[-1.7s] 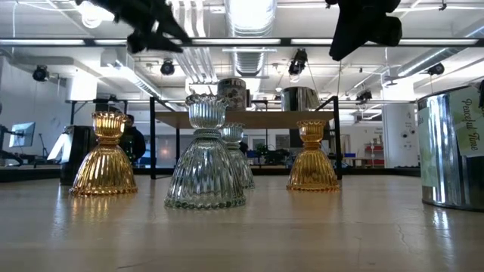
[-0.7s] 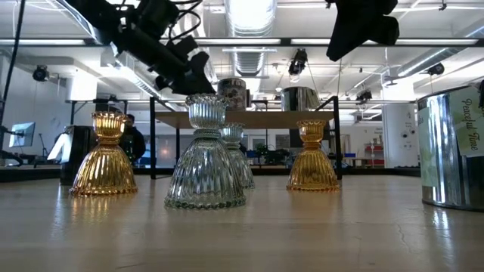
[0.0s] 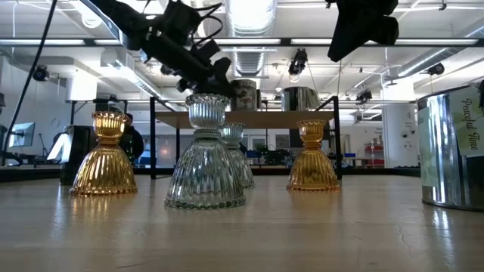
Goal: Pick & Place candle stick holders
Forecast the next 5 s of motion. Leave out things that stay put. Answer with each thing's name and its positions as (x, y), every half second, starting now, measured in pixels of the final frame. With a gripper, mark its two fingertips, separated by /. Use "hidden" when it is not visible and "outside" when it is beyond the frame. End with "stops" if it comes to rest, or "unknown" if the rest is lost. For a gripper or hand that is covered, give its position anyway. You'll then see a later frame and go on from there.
short candle tin with picture label: (243, 97) (246, 97) (250, 98) (255, 98) (262, 99) (262, 99) (262, 99) (263, 99) stops
robot's left gripper: (225, 96)/(234, 95) (231, 96)/(241, 94) (234, 93)/(243, 91) (239, 97)/(247, 95) (241, 97)/(250, 95) (241, 97)/(250, 95) (243, 96)/(251, 93) (243, 96)/(251, 93) (245, 101)/(254, 98) (221, 68)/(228, 64) (181, 17)/(184, 6)
robot's right gripper: (330, 58)/(332, 60) (330, 59)/(332, 61) (330, 59)/(332, 61) (330, 59)/(332, 61) (330, 59)/(332, 61) (330, 59)/(332, 61) (330, 59)/(332, 61) (330, 59)/(332, 61) (330, 59)/(332, 61) (330, 56)/(331, 59) outside

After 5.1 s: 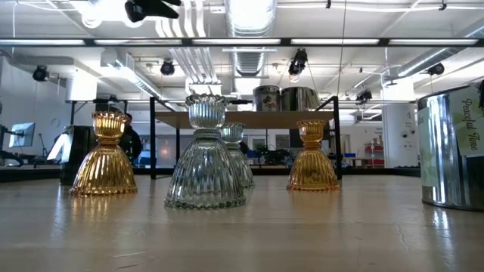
tall silver candle tin with paper tag: (470, 148) (470, 148) (470, 148) (454, 148) (431, 148) (408, 147) (399, 148) (396, 148) (393, 148) stops
robot's right gripper: outside (474, 30)/(474, 35) (479, 85)/outside outside outside (451, 94)/(461, 103) (433, 80)/(449, 95) (399, 83)/(418, 100) (399, 90)/(416, 107) (405, 104)/(421, 120) (400, 113)/(407, 120)

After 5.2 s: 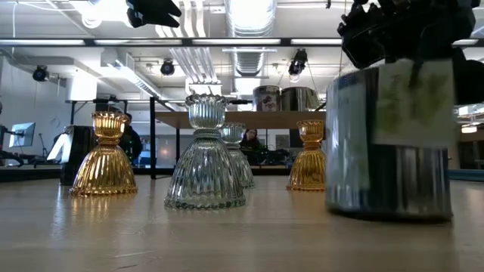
robot's left gripper: (178, 26)/(181, 16) (178, 26)/(181, 16) (178, 26)/(181, 16) (178, 26)/(181, 16) (179, 25)/(181, 15) (176, 30)/(178, 21) (176, 30)/(178, 21) (175, 30)/(178, 22) (175, 31)/(177, 23) (173, 44)/(175, 37) (173, 44)/(176, 38)
robot's right gripper: (399, 127)/(400, 129) (411, 127)/(411, 127) (388, 97)/(388, 97) (399, 103)/(399, 103) (367, 59)/(367, 59) (361, 18)/(363, 34) (348, 1)/(355, 41) (327, 7)/(334, 46) (331, 18)/(344, 62) (354, 41)/(379, 83) (352, 60)/(378, 99)

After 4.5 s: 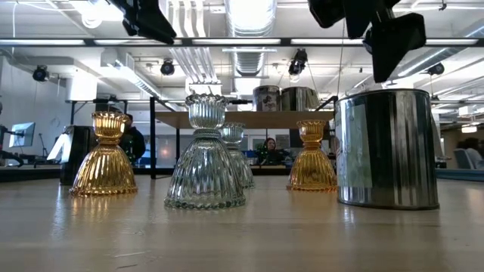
tall silver candle tin with paper tag: (386, 149) (384, 149) (382, 149) (376, 150) (375, 150) (375, 150) (374, 150) (373, 150) (371, 150) (372, 148) (371, 144)
robot's right gripper: (354, 41)/(379, 83) (352, 60)/(378, 99) (369, 72)/(377, 119) (360, 81)/(363, 112) (379, 78)/(382, 108) (363, 88)/(366, 108) (354, 96)/(365, 117) (353, 106)/(365, 126) (344, 112)/(360, 135) (351, 107)/(363, 133) (355, 97)/(365, 128)

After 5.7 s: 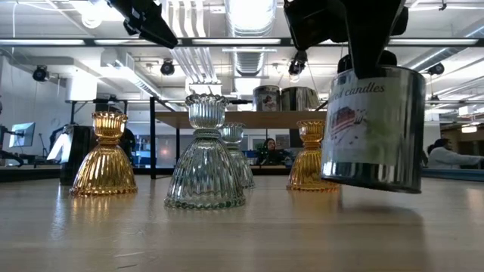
tall silver candle tin with paper tag: (373, 129) (378, 142) (382, 149) (382, 149) (381, 150) (379, 150) (377, 150) (377, 149) (374, 128) (345, 86) (298, 40)
robot's right gripper: (359, 78)/(360, 120) (359, 83)/(363, 122) (376, 88)/(372, 121) (382, 93)/(370, 122) (393, 109)/(376, 132) (378, 132)/(364, 147) (372, 153)/(365, 164) (375, 158)/(370, 168) (377, 144)/(375, 156) (348, 70)/(351, 90) (288, 23)/(302, 48)

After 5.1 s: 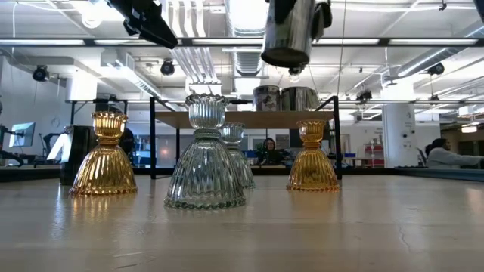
tall silver candle tin with paper tag: (289, 31) (271, 52) (244, 76) (248, 82) (251, 87) (251, 91) (249, 92) stops
robot's right gripper: (280, 26)/(295, 49) (257, 48)/(275, 68) (233, 72)/(252, 87) (238, 78)/(257, 91) (241, 88)/(259, 98) (239, 91)/(258, 101) (238, 94)/(257, 103) (235, 93)/(254, 103) (234, 93)/(254, 103) (233, 84)/(253, 94) (235, 66)/(255, 77)

